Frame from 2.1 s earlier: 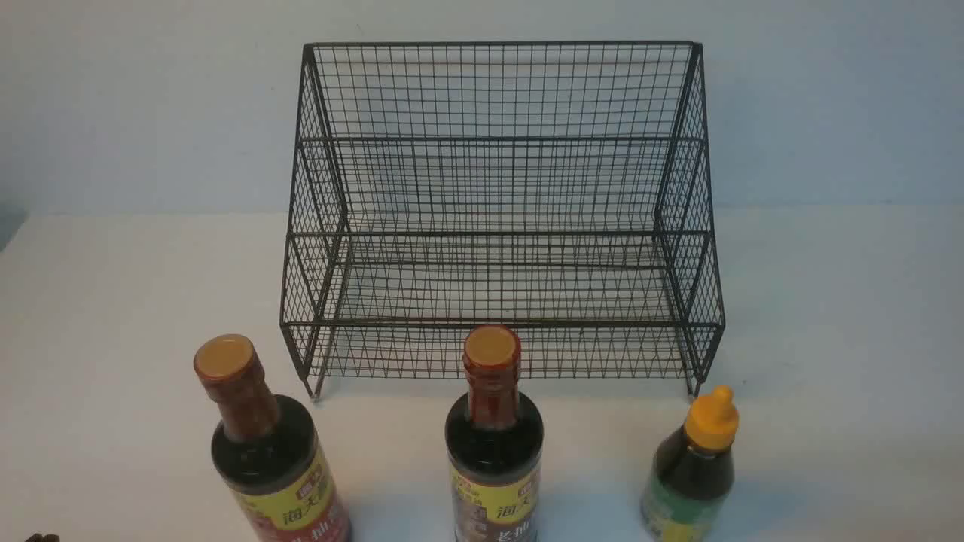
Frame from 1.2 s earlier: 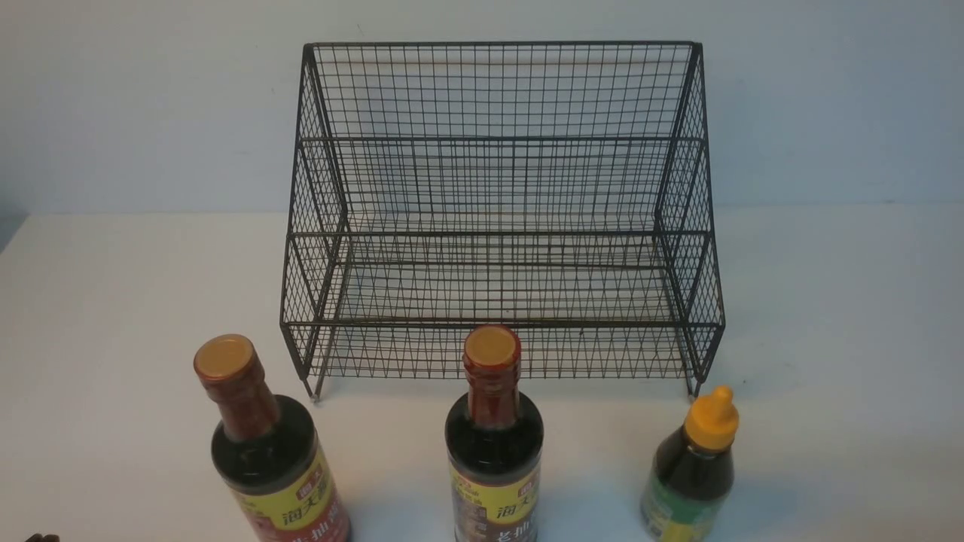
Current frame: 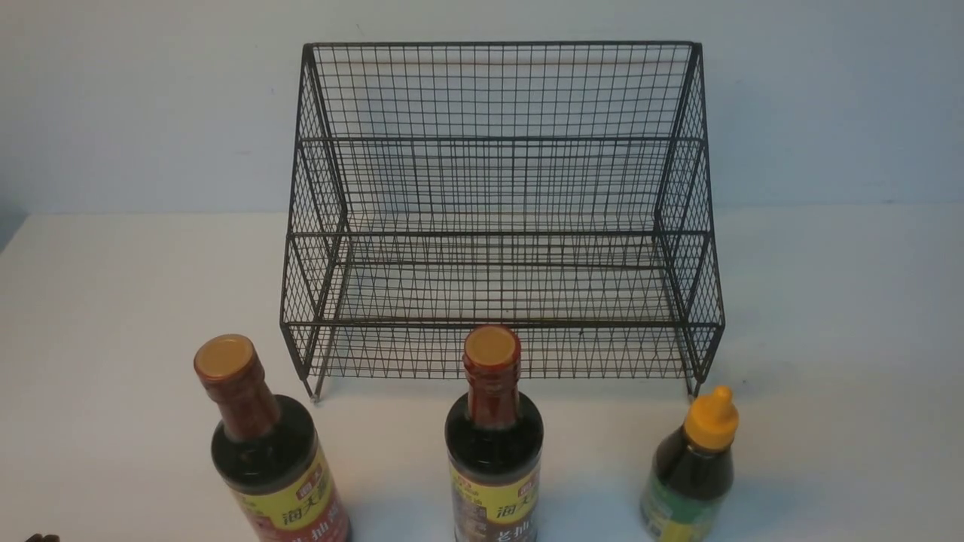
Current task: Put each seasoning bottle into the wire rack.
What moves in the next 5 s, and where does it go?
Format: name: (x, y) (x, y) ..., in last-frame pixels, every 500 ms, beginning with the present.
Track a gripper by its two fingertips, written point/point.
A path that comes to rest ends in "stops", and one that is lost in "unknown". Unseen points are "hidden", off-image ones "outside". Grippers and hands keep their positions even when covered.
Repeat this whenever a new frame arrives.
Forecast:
soy sauce bottle with red label: (273, 464) (273, 464) (273, 464) (273, 464) (273, 464) (273, 464) (274, 419) (288, 227) (326, 184) (324, 187) (334, 187)
robot's left gripper: outside outside outside (85, 491)/(85, 491) (138, 408)/(190, 432) (182, 333)/(267, 382) (261, 334)/(291, 356) outside (323, 20)/(352, 33) (337, 19)/(365, 26) (358, 23)/(385, 31)
robot's right gripper: outside (850, 470)/(891, 457) (858, 471)/(901, 456) (859, 470)/(902, 457) (859, 470)/(902, 458) (859, 470)/(902, 458) (860, 470)/(903, 457) (866, 471)/(910, 458) (872, 472)/(917, 458) stops

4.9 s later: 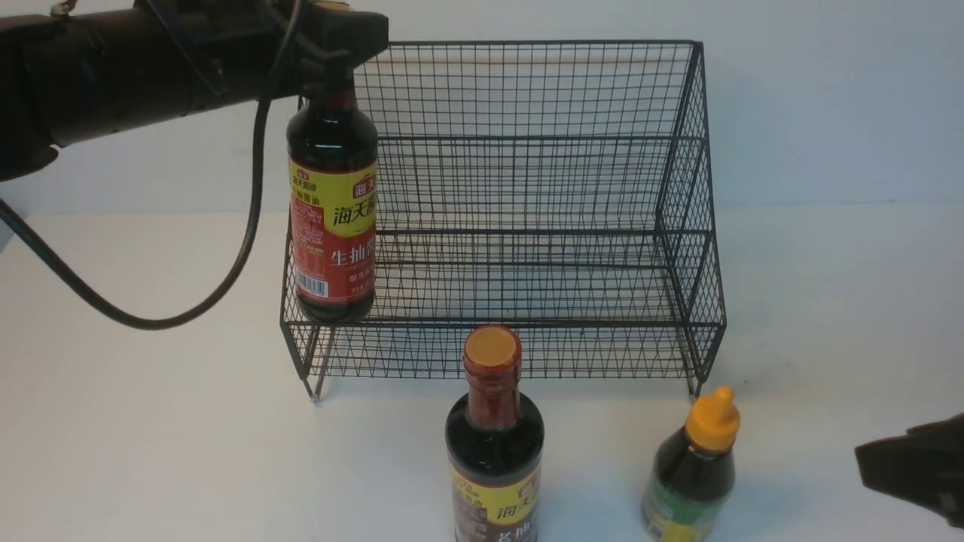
soy sauce bottle with red label: (333, 187) (368, 186) (405, 207) (393, 245) (395, 256) stops
soy sauce bottle with brown label: (494, 458) (494, 458) (494, 458) (494, 458) (494, 458) (494, 458) (494, 458) (494, 455) (493, 448) (518, 330) (542, 198)
robot's left gripper: (357, 25)/(384, 32) (372, 15)/(397, 25) (418, 71)/(438, 87) (406, 124)/(425, 142) (403, 138)/(422, 151) (369, 78)/(418, 104) (302, 237)/(339, 264) (447, 326)/(489, 412) (493, 334)/(530, 390) (552, 195)/(574, 224) (565, 80)/(590, 104)

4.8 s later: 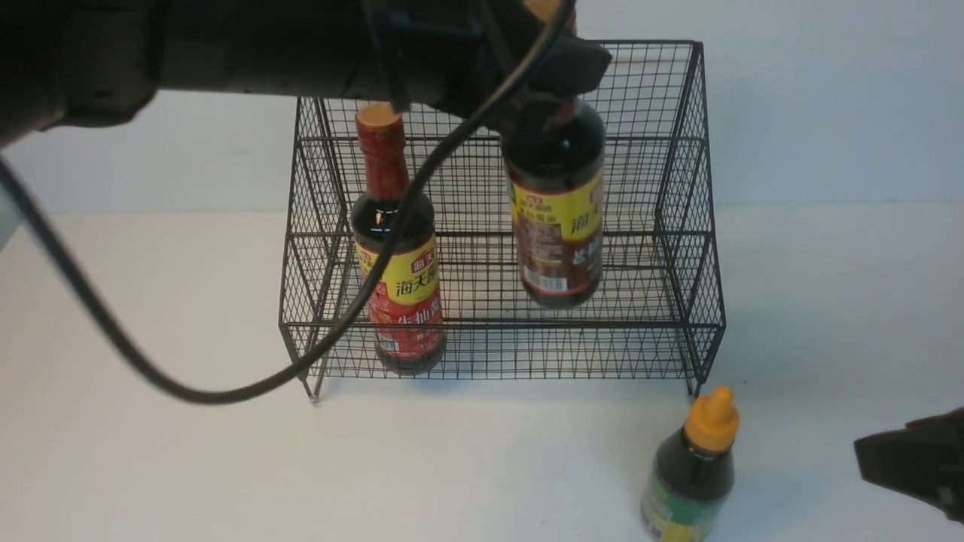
soy sauce bottle with brown label: (554, 176) (523, 230) (526, 236) (520, 248) (514, 260) (517, 260) (495, 258) stops
small bottle with yellow nozzle cap: (691, 476) (691, 476) (691, 476) (691, 476) (691, 476) (691, 476) (691, 476) (691, 476) (691, 476) (691, 475) (663, 355)
robot's left gripper: (566, 40)/(595, 63) (571, 97)/(595, 121) (577, 107)/(601, 129) (561, 151)/(584, 172) (532, 177)/(564, 203) (524, 139)/(570, 175) (497, 8)/(556, 47) (444, 121)/(447, 124) (337, 221)/(337, 221) (331, 221)/(331, 221) (223, 218)/(223, 218)
robot's right gripper: (870, 459)/(915, 446) (870, 459)/(915, 446) (870, 459)/(915, 446) (870, 459)/(915, 446) (870, 459)/(915, 445) (870, 458)/(915, 445) (870, 458)/(915, 445) (778, 523)/(814, 499) (710, 434)/(774, 399) (675, 442)/(723, 415) (669, 334)/(698, 312)

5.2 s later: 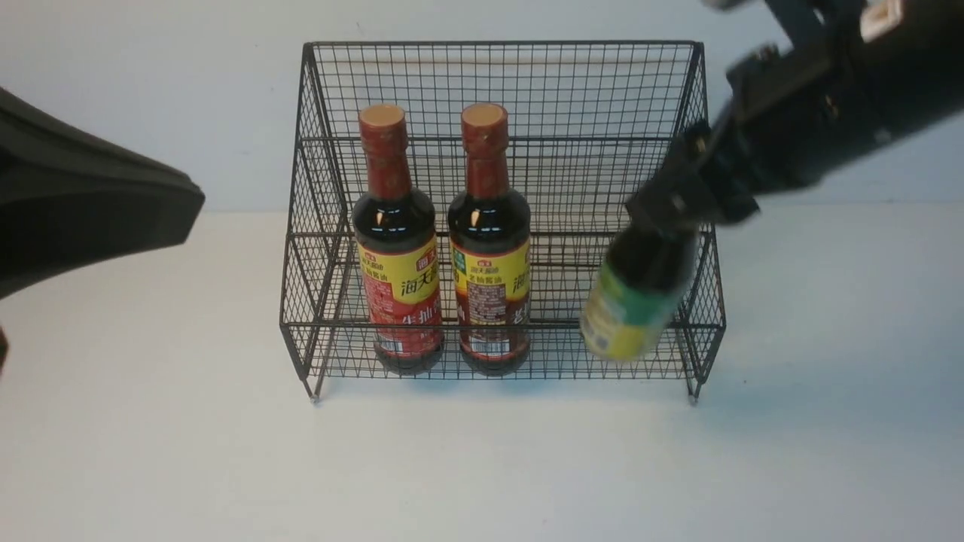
small bottle with yellow nozzle cap: (645, 275) (602, 248) (593, 274) (589, 282) stops
robot's left gripper: (189, 211)/(189, 211) (188, 211)/(188, 211) (188, 210)/(188, 210) (187, 210)/(187, 210) (187, 210)/(187, 210) (187, 210)/(187, 210) (184, 232)/(184, 232) (183, 246)/(183, 246) (204, 253)/(204, 253) (205, 255)/(205, 255) (199, 271)/(199, 271)
robot's right gripper: (639, 210)/(669, 190) (582, 200)/(607, 180) (563, 227)/(588, 210) (570, 231)/(598, 216) (569, 252)/(601, 237) (557, 194)/(616, 175) outside outside outside outside outside

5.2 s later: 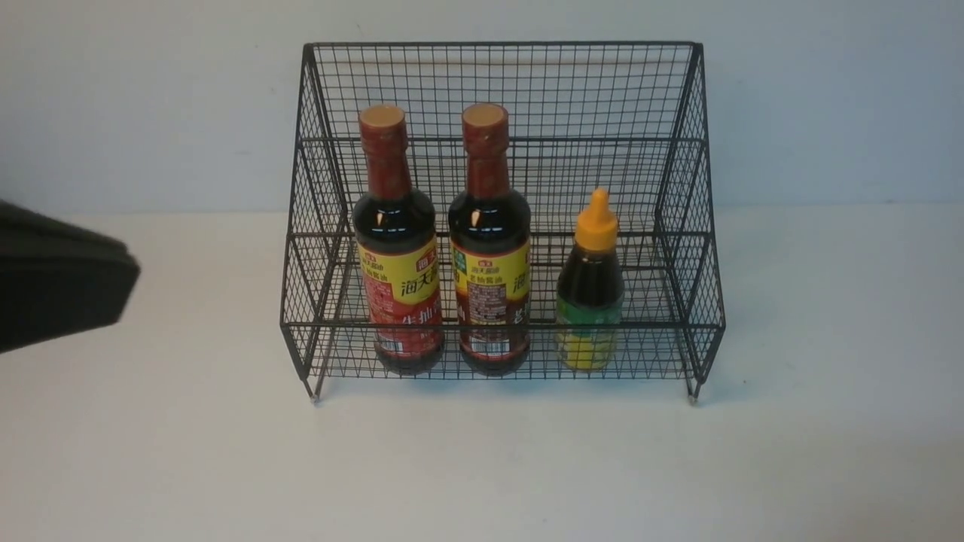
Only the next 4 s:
robot's left gripper: (127, 280)/(127, 280) outside outside (84, 495)/(84, 495) (98, 493)/(98, 493) (47, 536)/(47, 536) outside stops

